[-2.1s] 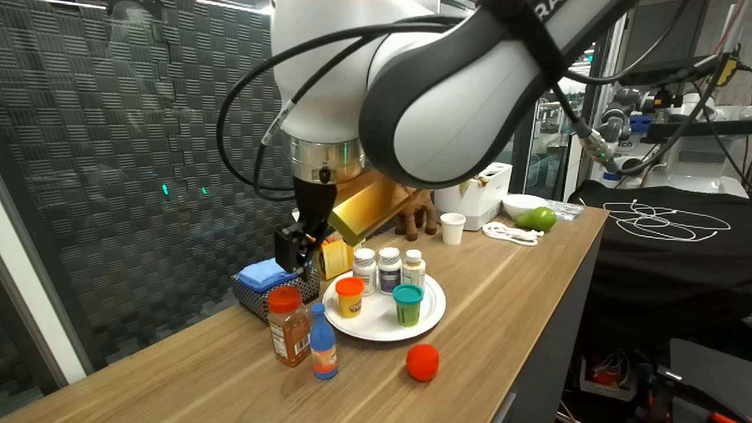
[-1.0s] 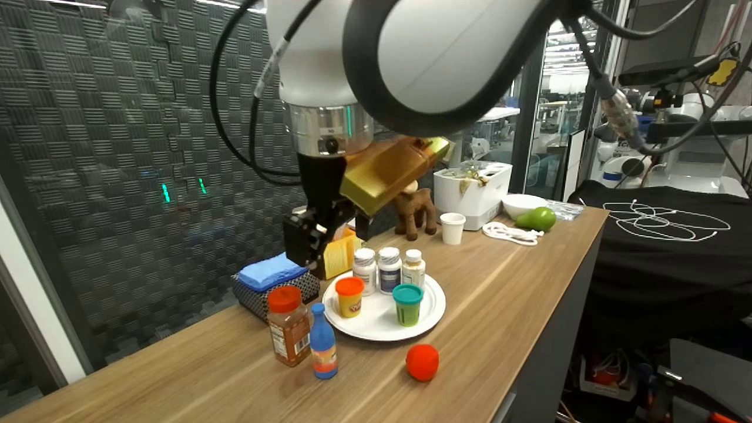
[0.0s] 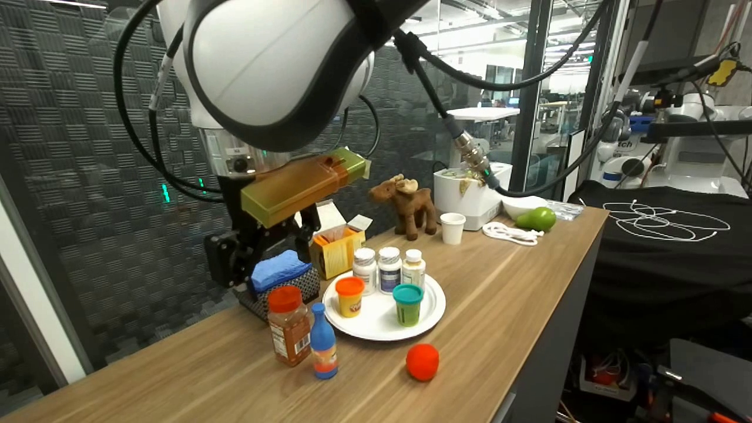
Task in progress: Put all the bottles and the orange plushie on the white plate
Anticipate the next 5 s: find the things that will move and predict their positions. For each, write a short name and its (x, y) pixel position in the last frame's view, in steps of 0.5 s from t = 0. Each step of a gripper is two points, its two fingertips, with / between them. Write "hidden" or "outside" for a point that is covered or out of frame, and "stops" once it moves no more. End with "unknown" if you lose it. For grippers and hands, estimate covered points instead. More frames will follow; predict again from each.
spice bottle with red lid: (289, 325) (289, 325) (289, 325) (289, 325) (285, 308) (300, 265) (341, 253) (357, 253) (370, 254) (382, 256) (384, 265)
gripper: (303, 261)/(254, 296) (305, 268)/(255, 305) (313, 284)/(264, 316) (304, 300)/(277, 317) (294, 292)/(266, 310) (312, 237)/(286, 251) (353, 232)/(329, 245) (380, 229)/(355, 240) (394, 235)/(370, 243) (396, 243)/(373, 250) (389, 255)/(365, 262)

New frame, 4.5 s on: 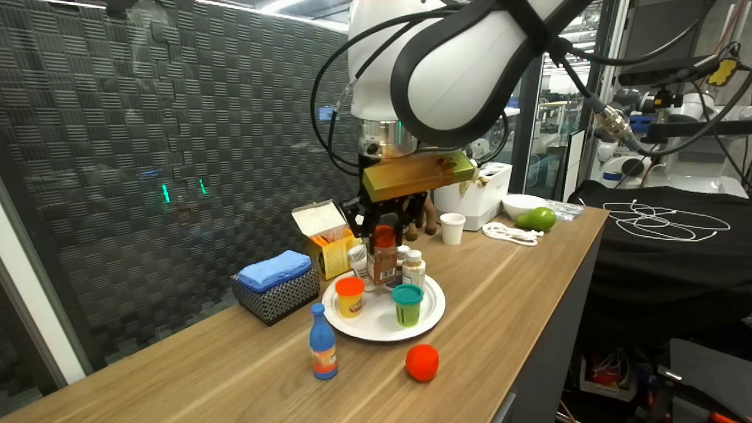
spice bottle with red lid: (383, 256) (384, 266) (385, 276) stops
gripper: (396, 244)/(372, 251) (390, 256)/(365, 263) (398, 268)/(375, 277) (402, 264)/(371, 275) (382, 234)/(339, 263) (322, 248)/(277, 288) (316, 272)/(268, 308) (325, 262)/(275, 296) (340, 281)/(287, 318) (340, 294)/(291, 329) (325, 310)/(307, 323)

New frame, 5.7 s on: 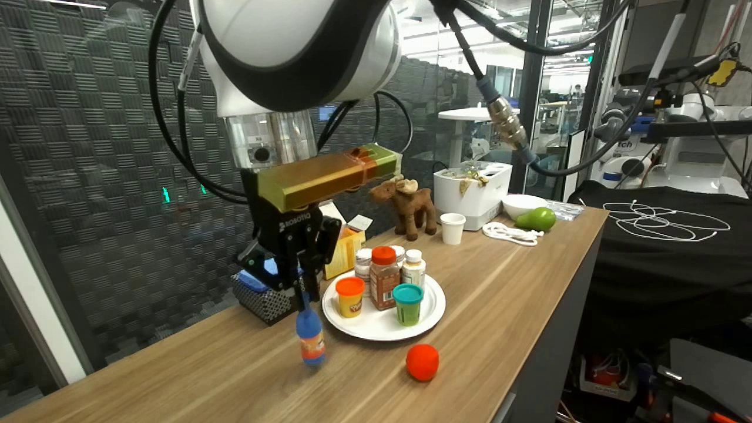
blue toy bottle: (310, 331) (333, 310) (355, 291) (364, 291) (366, 290) (364, 289) (362, 290) (375, 296) (380, 315) stops
gripper: (312, 297)/(300, 304) (330, 255)/(318, 260) (360, 267)/(349, 273) (371, 268)/(361, 273) (370, 270)/(360, 275) (369, 265)/(359, 269) (367, 269)/(357, 272) (377, 265)/(355, 272) (388, 256)/(342, 270) (374, 252)/(327, 269) (381, 267)/(329, 298)

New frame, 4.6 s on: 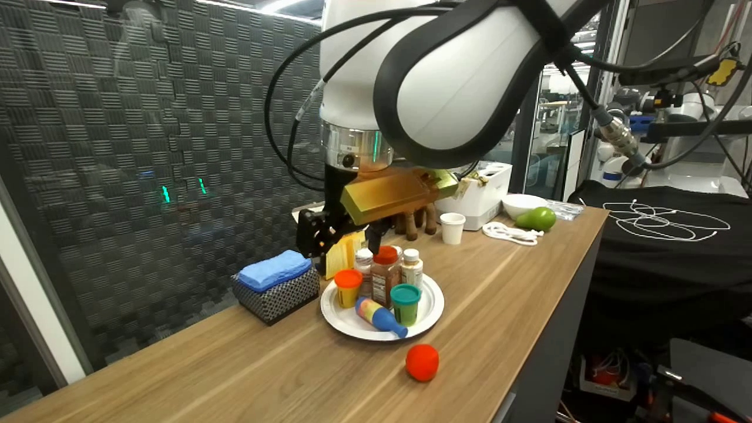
round orange plushie: (422, 362) (422, 362) (422, 362) (422, 362) (422, 364) (417, 357) (393, 315) (366, 296) (353, 299) (350, 303) (350, 305)
gripper: (370, 253)/(322, 272) (389, 277)/(334, 309) (430, 318)/(378, 351) (447, 336)/(397, 366) (432, 351)/(400, 368) (431, 358)/(401, 372) (400, 304)/(372, 317) (372, 287)/(349, 300) (355, 294)/(333, 308) (357, 294)/(336, 308) (360, 269)/(321, 296)

